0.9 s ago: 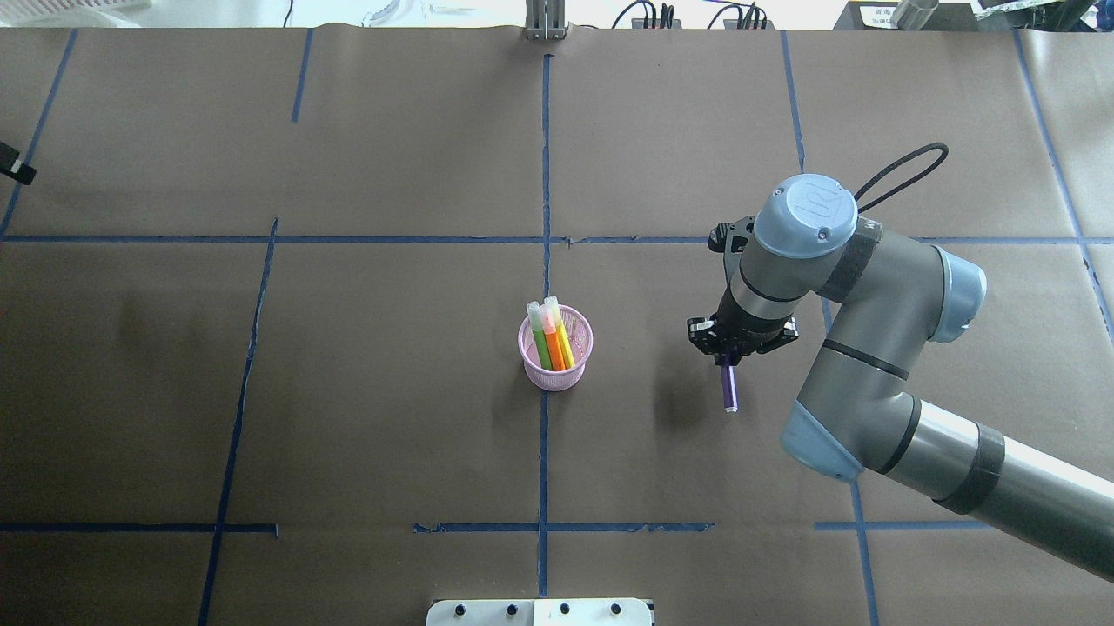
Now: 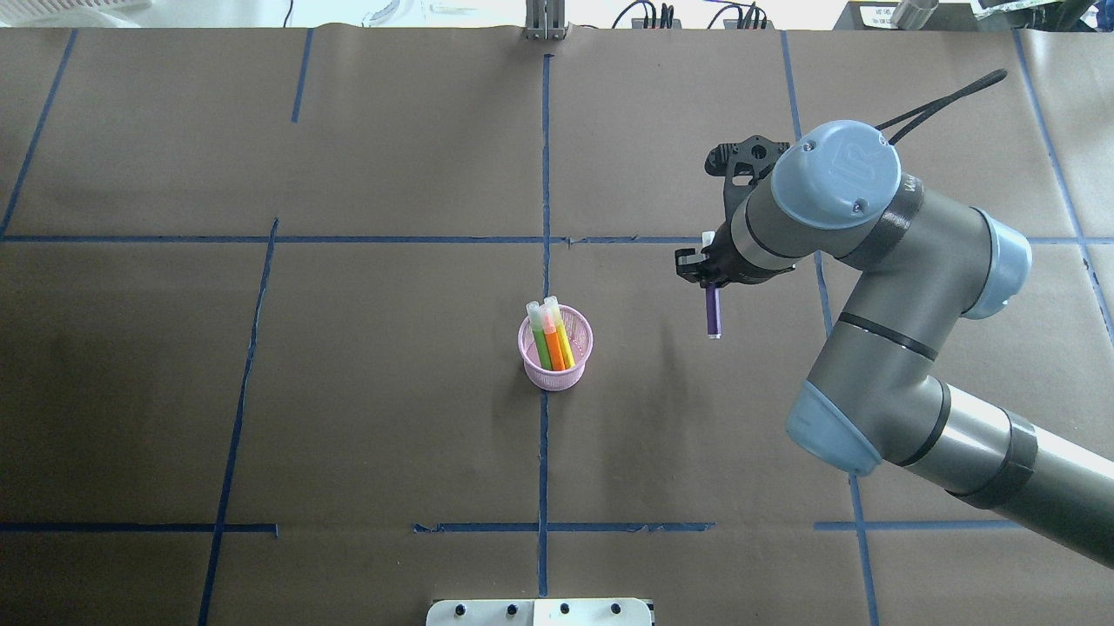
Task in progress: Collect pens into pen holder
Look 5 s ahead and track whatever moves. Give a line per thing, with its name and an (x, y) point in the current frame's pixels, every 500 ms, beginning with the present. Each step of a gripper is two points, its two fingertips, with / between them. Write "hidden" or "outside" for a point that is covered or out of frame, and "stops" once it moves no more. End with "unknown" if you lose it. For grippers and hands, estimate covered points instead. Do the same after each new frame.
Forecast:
purple marker pen: (710, 285) (649, 242) (585, 245) (557, 286) (565, 304) (569, 318) (565, 332) stops
robot's right gripper: (701, 281)/(713, 280) (636, 233)/(650, 232) (575, 230)/(589, 229) (549, 277)/(562, 276) (563, 300)/(576, 299) (554, 310)/(583, 307) (545, 299)/(615, 295) (652, 253)/(724, 253) (838, 227)/(911, 215) (1046, 207)/outside outside

